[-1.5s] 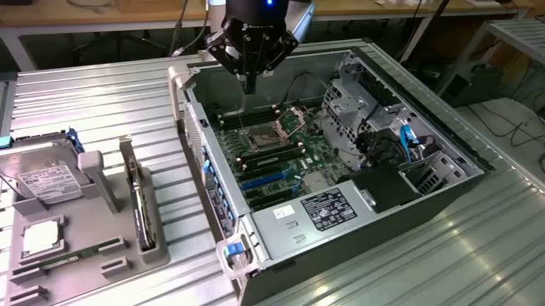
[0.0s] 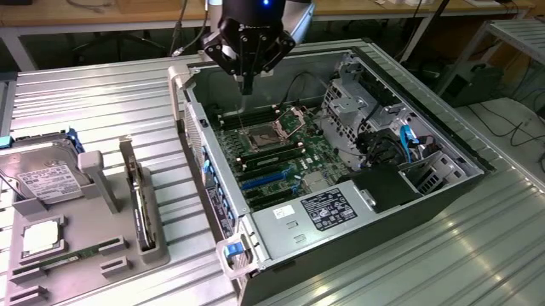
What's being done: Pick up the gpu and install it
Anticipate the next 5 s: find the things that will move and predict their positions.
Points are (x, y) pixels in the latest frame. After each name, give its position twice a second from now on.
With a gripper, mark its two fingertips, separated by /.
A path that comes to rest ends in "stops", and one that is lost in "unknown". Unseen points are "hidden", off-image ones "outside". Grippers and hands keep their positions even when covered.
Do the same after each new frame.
gripper: (246, 91)/(246, 91) (244, 92)/(243, 92) (235, 94)/(235, 94) (233, 95)/(233, 95) (232, 95)/(232, 95) (231, 96)/(230, 96) (229, 97)/(229, 97) (228, 98)/(228, 98) stops

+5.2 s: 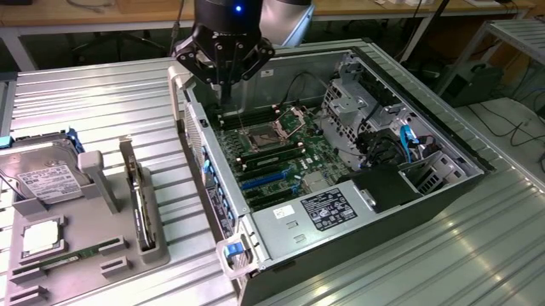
gripper: (225, 100)/(224, 100) (224, 101)/(224, 101) (223, 102)/(222, 102) (221, 103)/(221, 103) (220, 103)/(220, 103) (220, 104)/(219, 104) (219, 105)/(218, 105) (218, 106)/(217, 106) (215, 107)/(215, 107) (211, 110)/(210, 110) (205, 115)/(205, 115)

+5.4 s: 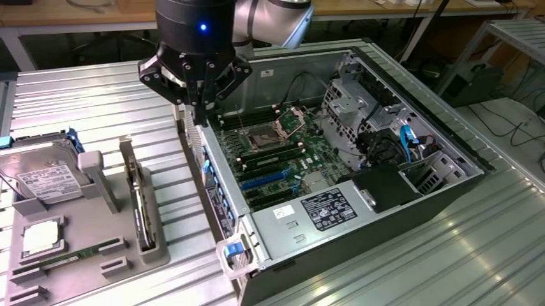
gripper: (200, 120)/(200, 120) (196, 126)/(196, 126) (193, 131)/(193, 131) (186, 134)/(185, 134) (176, 138)/(175, 138) (164, 143)/(163, 143) (153, 147)/(153, 147) (141, 152)/(141, 152) (134, 155)/(133, 155) stops

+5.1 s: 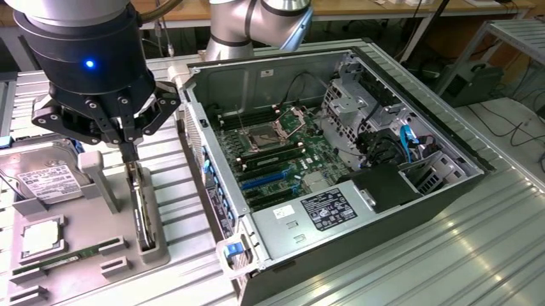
gripper: (132, 156)/(131, 156) (132, 156)/(131, 156) (139, 155)/(124, 158) (151, 151)/(111, 159) (153, 150)/(107, 159) (149, 143)/(105, 152) (146, 147)/(103, 158) (140, 151)/(96, 163) (141, 153)/(98, 164) (142, 157)/(100, 169) (143, 161)/(101, 172)

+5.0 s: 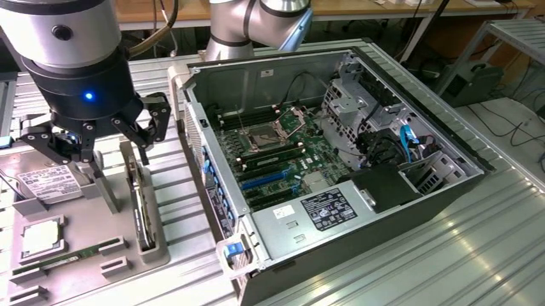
gripper: (143, 161)/(101, 172) (144, 163)/(102, 174) (144, 165)/(103, 176) (145, 168)/(105, 180) (146, 172)/(107, 183) (149, 173)/(111, 185) (150, 176)/(112, 188) (152, 181)/(114, 192) (153, 184)/(116, 196) (153, 186)/(117, 198) (154, 190)/(118, 202)

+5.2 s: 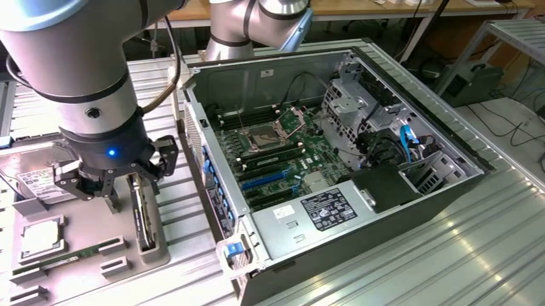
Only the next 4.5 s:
gripper: (155, 191)/(119, 203) (155, 192)/(120, 204) (156, 194)/(120, 206) (154, 196)/(120, 207) (153, 197)/(118, 209) (154, 199)/(120, 210) (155, 200)/(120, 211) stops

